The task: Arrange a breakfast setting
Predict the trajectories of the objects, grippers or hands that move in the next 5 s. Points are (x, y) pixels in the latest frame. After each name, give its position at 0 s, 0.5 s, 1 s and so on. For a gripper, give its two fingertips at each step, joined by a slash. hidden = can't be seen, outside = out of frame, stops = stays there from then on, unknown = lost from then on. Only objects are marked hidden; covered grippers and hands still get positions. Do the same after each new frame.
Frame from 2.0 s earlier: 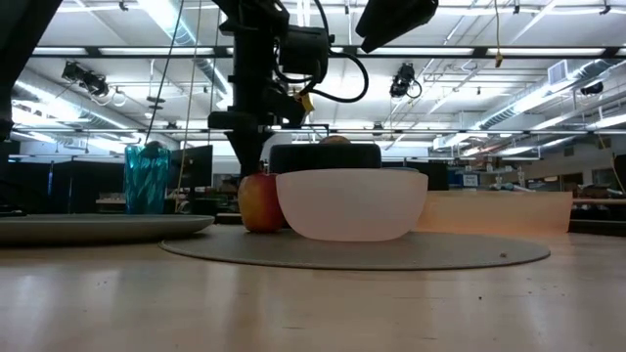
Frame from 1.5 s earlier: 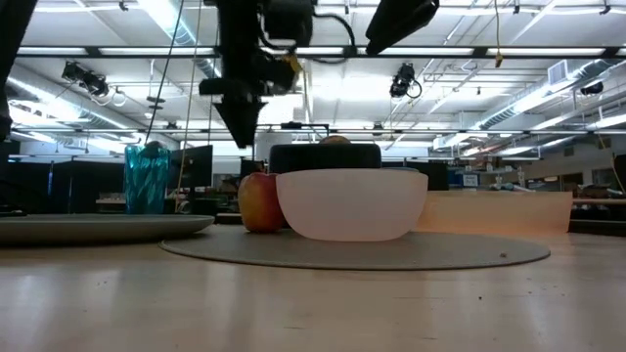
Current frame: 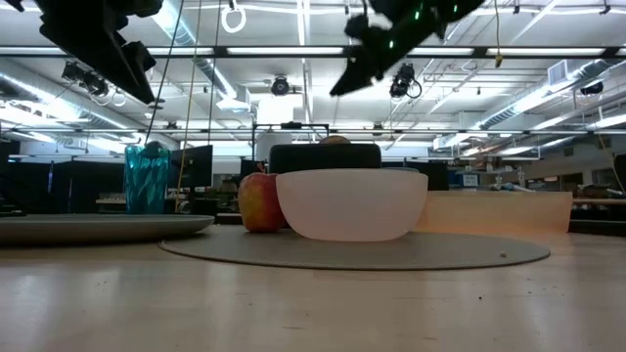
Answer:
bagel half: (335, 161) (335, 161) (335, 153) (334, 101) (332, 13) (328, 5) (329, 4) (331, 6) (333, 9) (330, 8) (311, 2)
gray plate: (80, 228) (80, 228) (80, 228) (80, 228) (80, 228) (81, 229) (82, 231) (84, 232) (87, 233) (93, 235) (93, 235)
round gray placemat: (354, 245) (354, 245) (354, 245) (354, 245) (354, 245) (357, 246) (367, 246) stops
robot's left gripper: (150, 100)/(134, 89) (158, 99)/(144, 87) (170, 89)/(157, 76) (149, 115)/(137, 106) (136, 194)/(127, 197) (137, 236)/(133, 239) (146, 231)/(140, 230) (152, 211)/(143, 208) (154, 238)/(146, 239) (190, 155)/(179, 150) (217, 46)/(212, 36)
robot's right gripper: (328, 94)/(335, 94) (325, 145)/(328, 146) (325, 147)/(326, 148) (329, 79)/(330, 80) outside outside outside outside outside outside outside

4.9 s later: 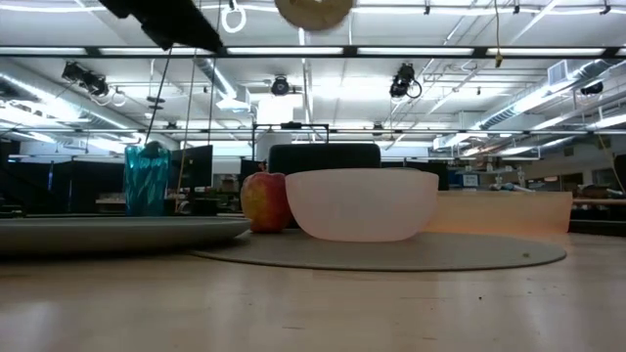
bagel half: (314, 3) (301, 0) (291, 0) (258, 6) (164, 111) (121, 186) (121, 200) (129, 207) (138, 215) (143, 219) (143, 219)
robot's left gripper: (217, 48)/(212, 41) (272, 25)/(268, 1) outside outside (129, 134)/(126, 131) (90, 196)/(87, 191) (88, 218)/(77, 201) (76, 225)/(65, 210) (115, 193)/(103, 177) (173, 116)/(164, 98) (200, 90)/(212, 85)

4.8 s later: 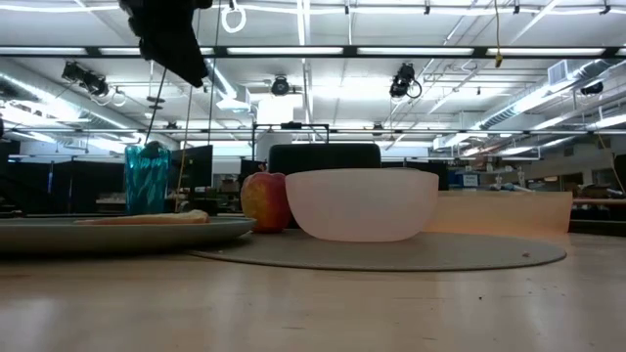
robot's left gripper: (200, 85)/(204, 76) (183, 103)/(199, 103) (169, 90)/(181, 84) outside outside outside outside outside outside outside outside
robot's right gripper: outside outside outside outside outside outside/(366, 4) outside outside (395, 27)/(344, 69) (289, 3)/(262, 93) outside

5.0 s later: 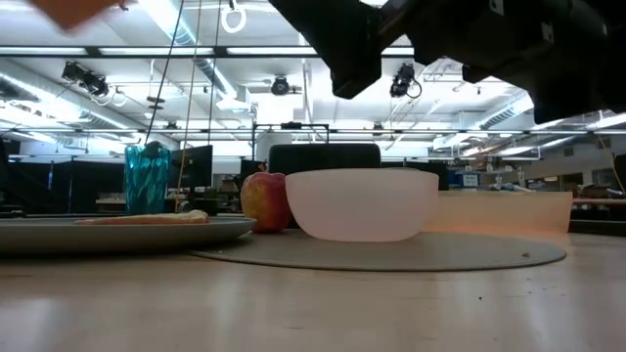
Cheerios cereal box: (70, 4) (139, 4) (207, 5) (226, 7) (347, 9) (407, 14) (445, 20) (467, 36) (464, 48) (452, 53) (441, 56)
robot's left gripper: outside outside outside outside outside outside (135, 18)/outside (154, 17)/outside (156, 16)/outside (152, 20)/(147, 0) (158, 23)/(154, 5)
robot's right gripper: outside outside outside outside outside outside/(467, 9) (532, 8)/(506, 34) (553, 10)/(527, 33) (535, 13)/(512, 29) outside/(506, 12) outside/(492, 11)

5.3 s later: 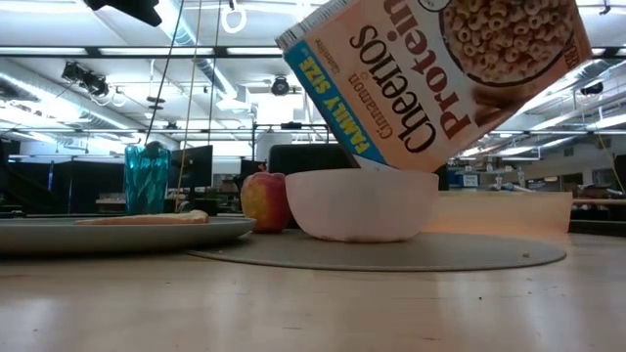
Cheerios cereal box: (435, 60) (424, 61) (427, 59) (430, 57) (411, 47) (437, 50) (432, 53) (435, 46) (438, 39) (458, 29) (482, 23)
robot's left gripper: (157, 22)/(154, 4) (157, 23)/(154, 6) (157, 23)/(154, 6) (157, 23)/(154, 5) (157, 23)/(154, 5) (157, 23)/(154, 5) (158, 21)/(154, 3) outside outside outside (243, 85)/(268, 63)
robot's right gripper: outside/(488, 12) outside/(475, 11) outside/(465, 3) outside/(477, 11) outside/(462, 1) outside/(485, 3) outside/(475, 5) outside outside outside/(507, 11) outside/(535, 18)

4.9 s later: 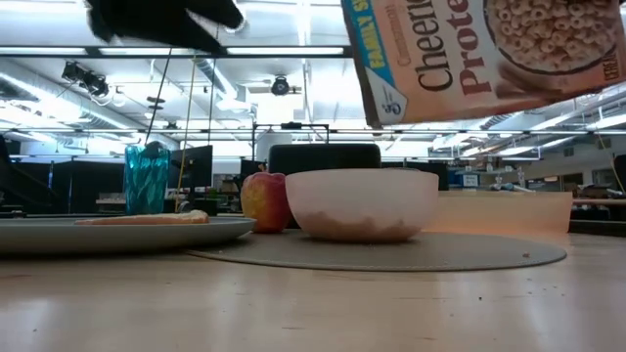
Cheerios cereal box: (481, 25) (487, 12) (499, 8) (501, 7) (503, 6) (497, 5) (459, 5) (403, 5) (275, 7) (122, 15) hidden
robot's left gripper: (219, 50)/(238, 26) (315, 9)/outside outside outside (352, 13)/outside outside outside outside outside outside outside
robot's right gripper: outside/(532, 20) outside/(539, 13) outside outside outside outside outside outside/(451, 17) outside outside outside

